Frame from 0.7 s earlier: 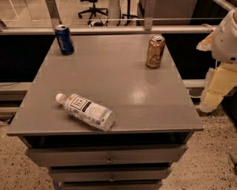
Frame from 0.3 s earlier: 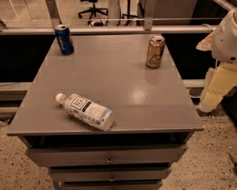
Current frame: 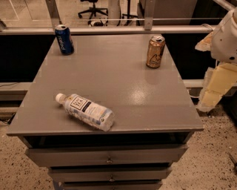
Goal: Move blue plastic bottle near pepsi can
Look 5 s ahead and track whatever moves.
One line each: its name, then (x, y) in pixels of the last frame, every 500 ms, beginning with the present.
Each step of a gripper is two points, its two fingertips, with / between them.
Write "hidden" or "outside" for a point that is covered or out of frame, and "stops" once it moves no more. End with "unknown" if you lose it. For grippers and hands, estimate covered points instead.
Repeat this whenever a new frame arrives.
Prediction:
clear plastic bottle with blue and white label: (87, 112) (87, 112) (87, 112) (87, 112) (87, 112) (87, 112) (86, 111) (87, 109) (91, 105) (91, 99) (85, 81)
robot gripper with yellow fingers: (203, 109)/(197, 47) (165, 116)/(169, 61) (130, 123)/(142, 71) (102, 130)/(119, 76) (85, 133)/(103, 81) (76, 137)/(94, 87) (79, 130)/(92, 96) (85, 121)/(94, 102) (89, 116)/(97, 97) (90, 110)/(98, 91) (86, 93)/(92, 74)

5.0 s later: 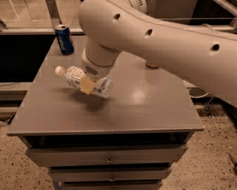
clear plastic bottle with blue and white label: (85, 81) (78, 65) (75, 58) (73, 54) (72, 53) (70, 54) (70, 56) (70, 56) stops
robot gripper with yellow fingers: (86, 93)/(92, 74) (81, 75)/(86, 59) (78, 67)/(82, 51) (77, 63)/(80, 48) (75, 61)/(78, 47) (74, 62)/(76, 47) (73, 64)/(76, 46) (73, 65)/(77, 43) (73, 66)/(79, 41) (76, 65)/(83, 37) (85, 64)/(92, 33)

